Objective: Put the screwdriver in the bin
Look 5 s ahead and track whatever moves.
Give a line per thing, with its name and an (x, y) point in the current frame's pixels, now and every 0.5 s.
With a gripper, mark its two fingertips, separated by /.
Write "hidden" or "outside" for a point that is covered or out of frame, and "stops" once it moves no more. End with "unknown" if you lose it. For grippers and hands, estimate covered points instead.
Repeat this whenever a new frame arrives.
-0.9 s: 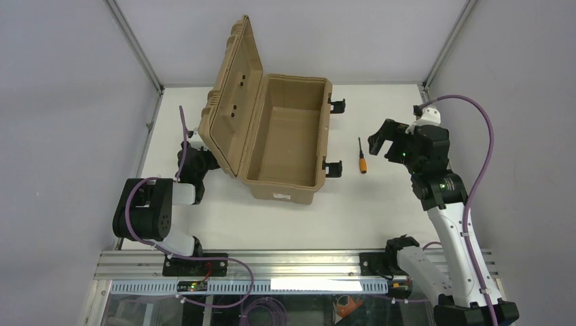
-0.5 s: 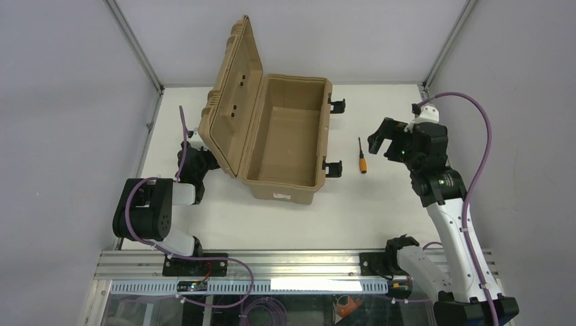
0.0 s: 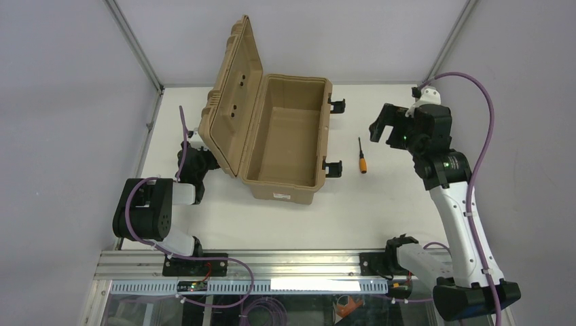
orange-handled screwdriver: (362, 157) (362, 157) (362, 157) (362, 157) (362, 157) (365, 156) (366, 156) (371, 143) (375, 125) (361, 113) (333, 104)
right gripper: (373, 140)/(391, 146) (370, 130)/(388, 133) (362, 139)/(384, 142) (357, 152)/(380, 156) (356, 161)/(376, 164) (360, 163)/(372, 165) (362, 163)/(371, 165) (367, 151)/(375, 152) (370, 135)/(378, 136) (356, 124)/(365, 126) (328, 116)/(337, 118)

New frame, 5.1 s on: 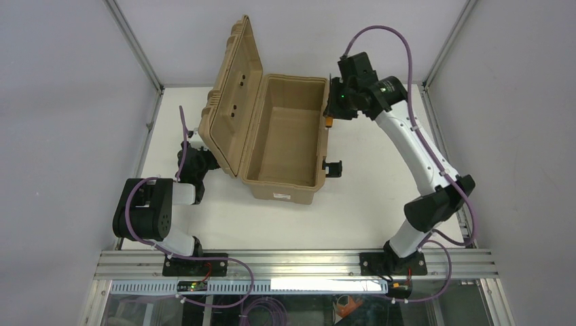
orange-handled screwdriver: (329, 103) (302, 112) (295, 129) (294, 142) (292, 144) stops
right gripper: (325, 115)/(334, 117) (296, 123)/(305, 124) (291, 137)/(300, 138) (290, 148)/(299, 149) (284, 145)/(299, 146) (278, 139)/(299, 141) (274, 128)/(300, 130) (286, 109)/(312, 111) (330, 100)/(351, 103) (355, 122)/(372, 125) (355, 147)/(372, 150)

